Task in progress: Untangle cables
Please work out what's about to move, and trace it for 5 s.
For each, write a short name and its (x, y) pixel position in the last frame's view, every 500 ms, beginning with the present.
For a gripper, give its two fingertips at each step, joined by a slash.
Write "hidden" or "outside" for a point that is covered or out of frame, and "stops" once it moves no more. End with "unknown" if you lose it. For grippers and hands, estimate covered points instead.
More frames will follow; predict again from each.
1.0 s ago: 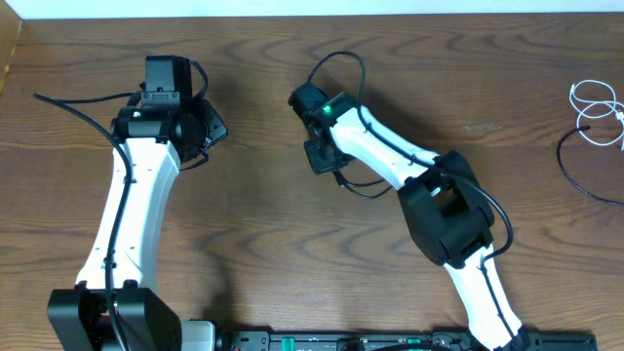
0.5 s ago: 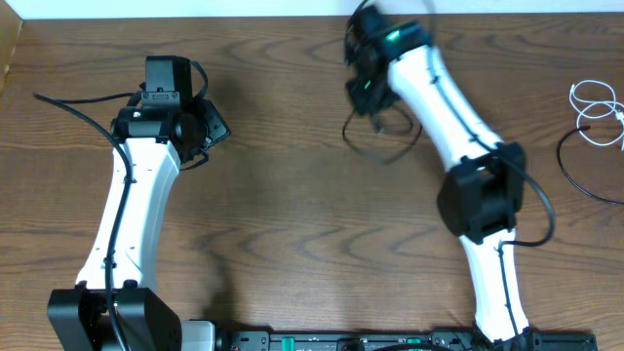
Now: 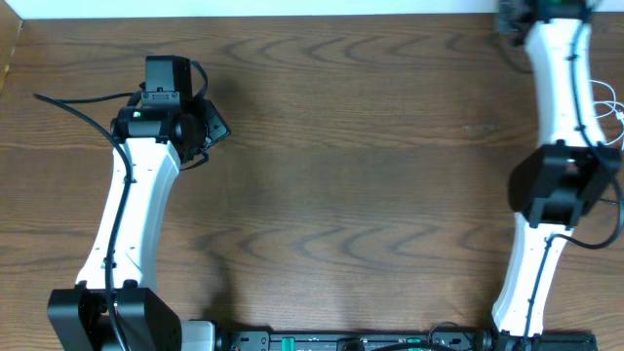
coiled black cable: (527, 49) (611, 73) (603, 89) stops
robot's left gripper: (193, 141)/(218, 127) (193, 141)/(218, 127) (187, 145)/(224, 123) (185, 146)/(227, 122) (185, 146)/(227, 122) (185, 146)/(227, 122) (185, 146)/(227, 122) (185, 146)/(227, 122) (185, 146)/(227, 122) (184, 149)/(227, 125) (171, 153)/(219, 138)
robot's right gripper: (541, 11)/(541, 11) outside outside (518, 30)/(585, 33) (509, 78)/(577, 82) (494, 97)/(564, 90) (462, 181)/(520, 174) (457, 198)/(512, 192) stops

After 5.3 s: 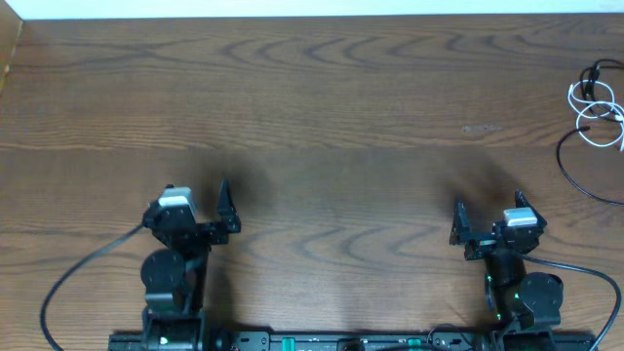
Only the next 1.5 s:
robot's left gripper: (172, 185)/(224, 182) (178, 200)/(229, 200) stops

